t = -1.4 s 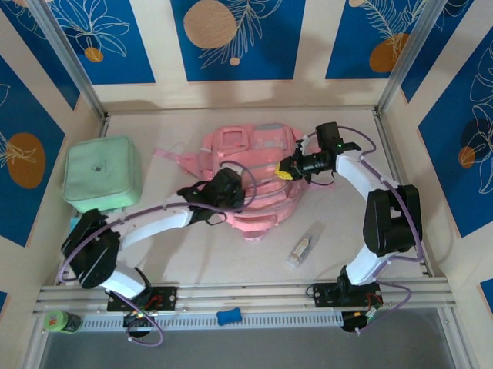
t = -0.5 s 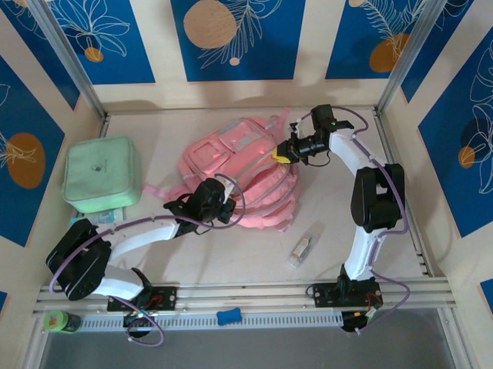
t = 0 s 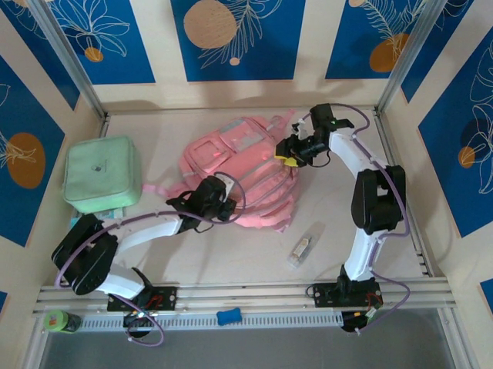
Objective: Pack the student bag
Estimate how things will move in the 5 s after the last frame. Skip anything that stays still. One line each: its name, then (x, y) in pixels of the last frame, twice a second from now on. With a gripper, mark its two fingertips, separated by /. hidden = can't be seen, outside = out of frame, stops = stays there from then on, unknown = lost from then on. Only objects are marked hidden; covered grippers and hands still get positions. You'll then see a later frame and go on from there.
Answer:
clear plastic case: (302, 249) (302, 249) (302, 249) (301, 250) (298, 251) (294, 252) (296, 249) (301, 235) (304, 222) (300, 220) (297, 218)
robot's left gripper: (229, 202)/(233, 204) (221, 206)/(240, 214) (217, 207)/(241, 213) (217, 208)/(241, 213) (216, 209)/(240, 213) (216, 209)/(240, 213) (216, 209)/(240, 213) (223, 178)/(247, 191) (237, 176)/(254, 194) (242, 173)/(254, 186) (246, 174)/(252, 181)
robot's right gripper: (275, 157)/(283, 162) (293, 207)/(316, 213) (291, 246)/(319, 256) (288, 246)/(310, 255) (287, 248)/(303, 252) (282, 252)/(300, 255) (287, 251)/(299, 254) (296, 236)/(308, 240) (297, 225)/(309, 229) (294, 223)/(305, 226) (290, 220)/(301, 222)

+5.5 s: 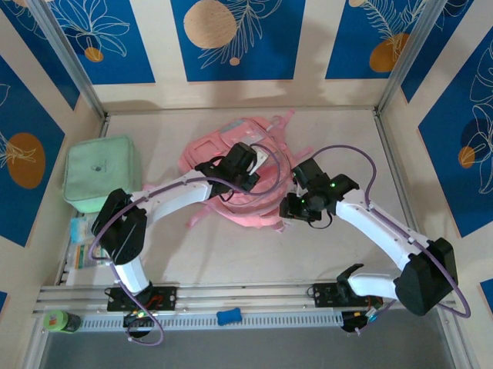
clear plastic case: (290, 210) (276, 187) (269, 178) (267, 181) hidden hidden hidden hidden hidden hidden hidden
robot's left gripper: (249, 172)/(249, 173) (255, 169)/(256, 169) (254, 167)/(255, 167) (256, 168)/(257, 169) (256, 168)/(257, 169) (256, 168)/(256, 168) (247, 174)/(258, 177) (215, 179)/(225, 176) (218, 182)/(226, 178) (213, 188)/(221, 184) (213, 192)/(221, 189)
robot's right gripper: (285, 213)/(297, 215) (271, 191)/(281, 192) (261, 180)/(275, 184) (268, 188)/(275, 191) (253, 182)/(254, 182) (268, 176)/(270, 178) (278, 197)/(286, 199) (235, 207)/(249, 208) (234, 203)/(245, 205) (237, 203)/(240, 203) (238, 201)/(241, 201)

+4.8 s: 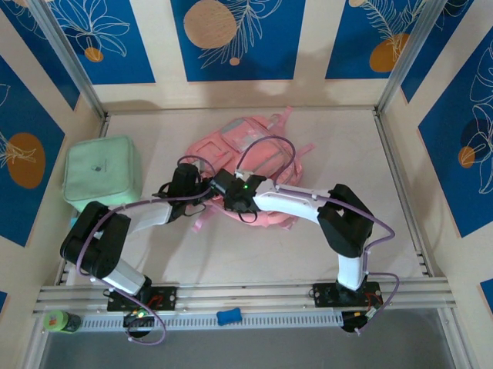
robot's right gripper: (238, 200)/(242, 200) (240, 200)/(240, 200) (255, 203)/(255, 203) (257, 198)/(259, 197) (239, 205)/(254, 203) (240, 198)/(255, 200) (251, 200)/(259, 201) (242, 198)/(256, 199) (238, 196)/(252, 198) (244, 197)/(253, 198) (250, 198)/(257, 198)

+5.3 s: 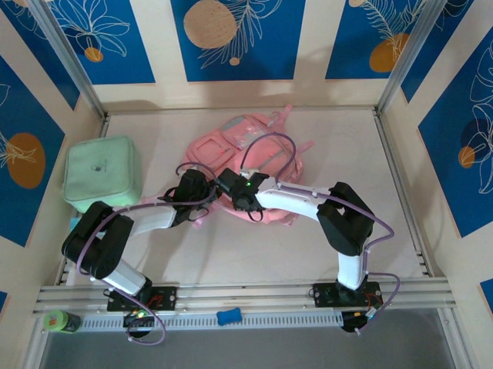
pink backpack: (245, 168) (246, 166) (249, 165) (250, 165) (250, 165) (251, 169) (253, 173) stops
robot's left gripper: (210, 192)/(219, 187) (212, 189)/(219, 184) (219, 186)/(228, 180) (235, 195)/(243, 186) (238, 185)/(239, 185) (225, 181)/(226, 181) (212, 171)/(212, 171) (209, 182)/(217, 173) (219, 178)/(219, 177) (217, 173)/(221, 171) (165, 170)/(191, 163)
robot's right gripper: (249, 199)/(254, 199) (257, 199)/(258, 199) (255, 199)/(255, 199) (254, 199)/(255, 199) (256, 199)/(256, 199) (278, 187)/(279, 187) (267, 198)/(267, 197) (261, 203)/(261, 203) (269, 201)/(269, 201) (278, 190)/(281, 190) (322, 172)/(344, 180)

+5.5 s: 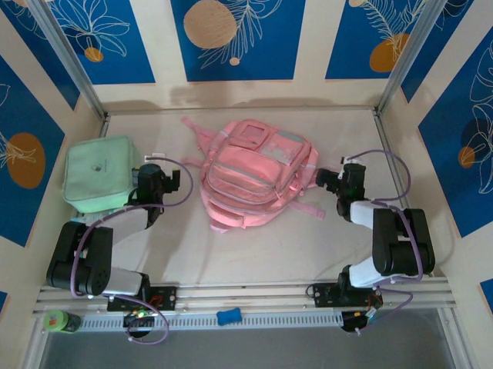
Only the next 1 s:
robot's left gripper: (143, 169)/(171, 170) (150, 177)/(176, 180) (149, 175)/(175, 177)
robot's right gripper: (325, 173)/(350, 179) (313, 174)/(338, 174) (312, 174)/(337, 174)

